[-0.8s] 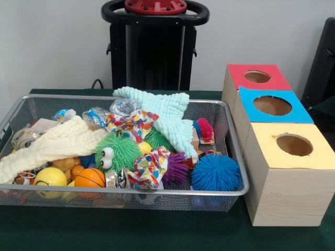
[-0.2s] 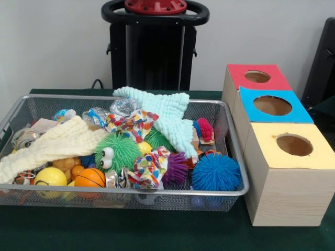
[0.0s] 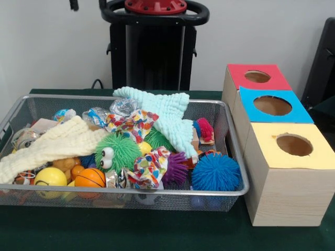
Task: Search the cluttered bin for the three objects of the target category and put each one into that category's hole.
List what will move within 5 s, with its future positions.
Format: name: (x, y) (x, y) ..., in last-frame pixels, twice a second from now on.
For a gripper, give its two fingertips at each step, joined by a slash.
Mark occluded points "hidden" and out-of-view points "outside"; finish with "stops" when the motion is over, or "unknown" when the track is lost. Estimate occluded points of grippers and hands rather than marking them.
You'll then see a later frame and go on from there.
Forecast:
gripper: (93, 24)/(73, 25) (86, 76)/(67, 78) (91, 100)/(73, 102) (96, 108)/(80, 109) (88, 112)/(71, 113) (86, 128)/(69, 128) (88, 134)/(71, 135) (86, 134)/(69, 134) (78, 127)/(61, 127) (67, 120)/(49, 119) (57, 111)/(38, 110)

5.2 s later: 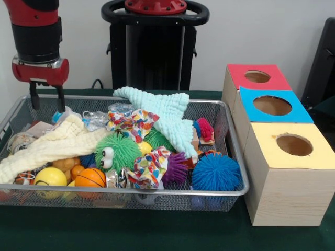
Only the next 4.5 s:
gripper: (57, 111)/(38, 110) (64, 113)/(45, 112) (83, 115)/(64, 115) (97, 113)/(79, 113) (106, 114)/(88, 114) (111, 126)/(94, 125) (109, 134)/(91, 133) (106, 139)/(98, 138) (105, 140)/(105, 140) (105, 128)/(105, 128)

